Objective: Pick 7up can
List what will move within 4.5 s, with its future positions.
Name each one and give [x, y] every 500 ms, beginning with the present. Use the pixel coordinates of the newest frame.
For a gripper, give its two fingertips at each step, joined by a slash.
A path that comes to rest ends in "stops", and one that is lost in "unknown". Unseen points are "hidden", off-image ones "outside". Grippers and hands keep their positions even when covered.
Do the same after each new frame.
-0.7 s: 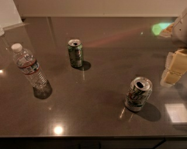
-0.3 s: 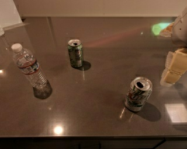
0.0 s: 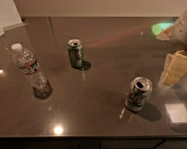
silver and green 7up can: [138, 94] [138, 94] [138, 94] [138, 94] [138, 94] [138, 96] [137, 92] [136, 83] [134, 72] [133, 65]
robot gripper: [157, 37]/[162, 87] [151, 47]/[160, 97] [146, 56]/[156, 108] [141, 63]/[151, 116] [137, 67]/[147, 119] [132, 77]/[137, 107] [130, 77]/[133, 98] [129, 70]/[131, 88] [127, 59]/[129, 76] [126, 52]/[128, 68]

